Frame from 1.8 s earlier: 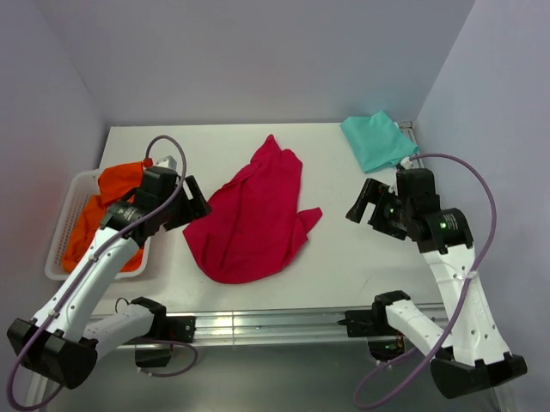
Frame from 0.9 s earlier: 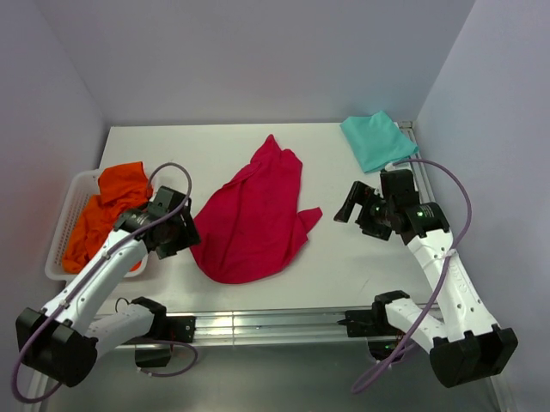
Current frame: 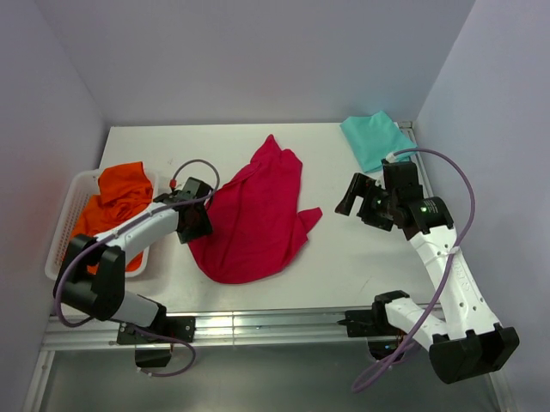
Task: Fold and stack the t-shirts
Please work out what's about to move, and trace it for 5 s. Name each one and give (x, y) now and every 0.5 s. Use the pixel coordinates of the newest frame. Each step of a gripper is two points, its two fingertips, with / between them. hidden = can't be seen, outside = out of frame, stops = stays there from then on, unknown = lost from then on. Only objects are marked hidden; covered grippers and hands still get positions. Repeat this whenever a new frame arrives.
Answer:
red t-shirt: (253, 220) (253, 220) (253, 220) (253, 220) (253, 220) (253, 220) (253, 220) (253, 220) (258, 207) (257, 200) (264, 237)
robot's left gripper: (193, 240)/(206, 235) (196, 240)/(208, 237) (202, 238)/(202, 238) (198, 232)/(198, 232) (196, 232)/(196, 232) (195, 232)/(195, 232) (195, 232)/(195, 232) (195, 232)/(195, 232) (186, 208)/(186, 208) (133, 154)/(133, 154) (89, 161)/(89, 161)
robot's right gripper: (337, 209)/(364, 219) (337, 209)/(364, 219) (335, 209)/(361, 219) (319, 217)/(342, 228) (297, 230)/(320, 237) (291, 237)/(314, 242) (293, 237)/(308, 241) (301, 238)/(301, 238) (316, 210)/(316, 210) (393, 185)/(393, 185) (476, 193)/(476, 193)

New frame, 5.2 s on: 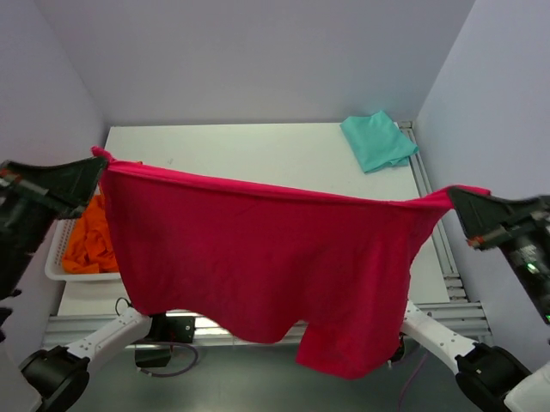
red t-shirt: (268, 260) (268, 261) (266, 219) (270, 206) (270, 206) (270, 208) (272, 216) (276, 220) stops
robot's left gripper: (104, 153)/(104, 153) (175, 171)/(175, 171) (177, 155)/(177, 155) (156, 146)/(176, 130) (182, 187)/(182, 187) (192, 193)/(192, 193) (192, 208)/(192, 208) (175, 193)/(197, 178) (177, 179)/(197, 167) (176, 189)/(195, 177) (172, 199)/(192, 187)
robot's right gripper: (451, 180)/(451, 180) (341, 163)/(341, 163) (316, 127)/(332, 130) (335, 103)/(360, 113) (331, 179)/(331, 179) (320, 200)/(320, 200) (335, 215)/(335, 215) (332, 164)/(348, 173) (319, 150)/(319, 150) (318, 156)/(318, 156) (313, 154)/(313, 154)

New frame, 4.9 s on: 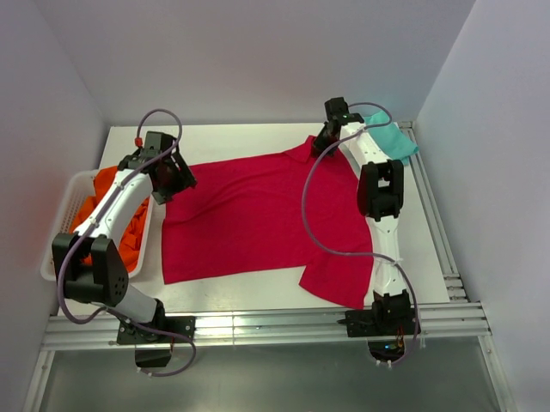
robot's left gripper: (173, 198)/(193, 187) (171, 201)/(192, 190) (167, 204)/(188, 194) (163, 195)/(183, 183) (167, 208)/(186, 195) (158, 217)/(178, 203) (157, 225)/(177, 211) (157, 228)/(177, 214) (158, 231)/(178, 216) (157, 228)/(179, 214) (158, 221)/(178, 207)
robot's right gripper: (314, 156)/(314, 156) (308, 142)/(308, 142) (301, 86)/(314, 103) (339, 84)/(339, 84) (321, 150)/(328, 155) (318, 136)/(326, 142) (314, 141)/(321, 147) (315, 139)/(315, 139) (312, 123)/(312, 123) (337, 110)/(339, 126) (331, 95)/(333, 102)

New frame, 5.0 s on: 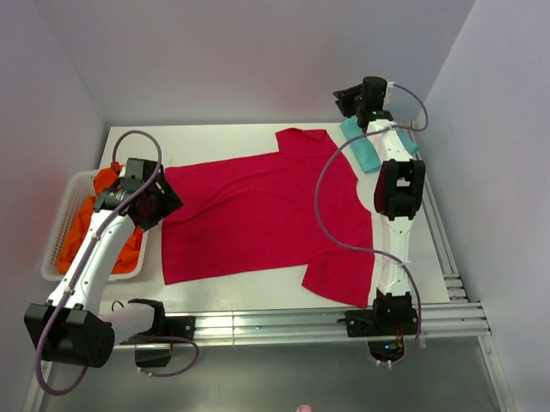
robot's left gripper: (157, 221)/(178, 207) (165, 219)/(184, 205) (189, 215)/(200, 208) (198, 197)/(208, 192) (195, 187)/(206, 182) (175, 174)/(198, 161) (174, 229)/(194, 217) (186, 248)/(202, 240) (195, 273)/(210, 264) (196, 250)/(214, 239) (193, 272)/(210, 261)
robot's right gripper: (334, 94)/(335, 101) (326, 157)/(326, 157) (346, 178)/(346, 178) (332, 190)/(332, 190) (332, 214)/(332, 214) (337, 218)/(337, 218) (347, 230)/(347, 230) (356, 247)/(356, 247) (359, 258)/(359, 258) (360, 220)/(381, 241) (345, 266)/(373, 278)

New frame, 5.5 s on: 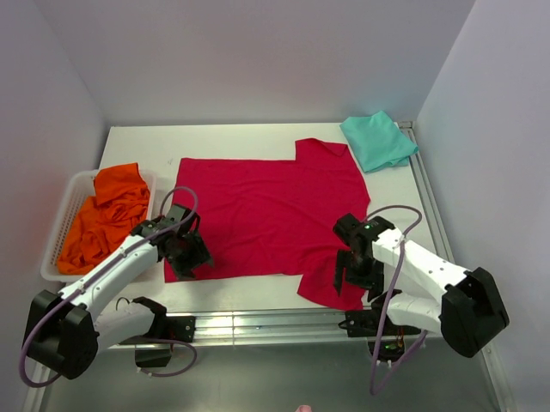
red t-shirt: (278, 221) (277, 221) (277, 221) (277, 221) (277, 220) (277, 219) (277, 218) (277, 215) (277, 206) (276, 199) (276, 199)
robot's left gripper: (196, 276)/(212, 266) (196, 275)/(212, 265) (193, 275)/(209, 266) (193, 277)/(208, 268) (187, 284)/(205, 271) (173, 286)/(188, 271) (184, 271)/(184, 271) (181, 257)/(181, 257) (189, 225)/(189, 225) (175, 198)/(192, 178) (167, 202)/(185, 180)
robot's right gripper: (340, 295)/(367, 300) (336, 297)/(359, 303) (345, 302)/(345, 302) (347, 296)/(347, 296) (347, 289)/(347, 289) (346, 285)/(346, 285) (347, 283)/(347, 283) (344, 257)/(344, 257) (339, 228)/(339, 228) (316, 167)/(341, 176) (331, 188)/(356, 199)

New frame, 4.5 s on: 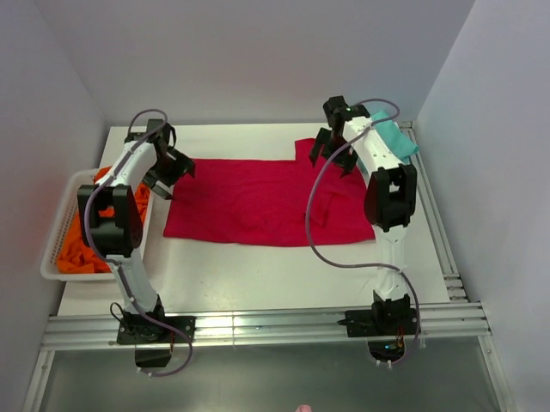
robot's left gripper: (175, 198)/(192, 178) (167, 202)/(185, 180) (167, 212)/(185, 191) (164, 213)/(182, 192) (158, 214)/(177, 193) (156, 213)/(174, 193) (157, 209)/(175, 189) (155, 198)/(172, 178) (176, 202)/(177, 200) (195, 223)/(195, 223) (188, 235)/(188, 235)
robot's right gripper: (316, 167)/(341, 176) (331, 188)/(356, 199) (313, 202)/(334, 209) (317, 208)/(326, 211) (321, 210)/(325, 211) (320, 208)/(320, 208) (292, 170)/(311, 179) (303, 163)/(325, 175) (337, 210)/(337, 210) (338, 223)/(338, 223) (354, 228)/(354, 228)

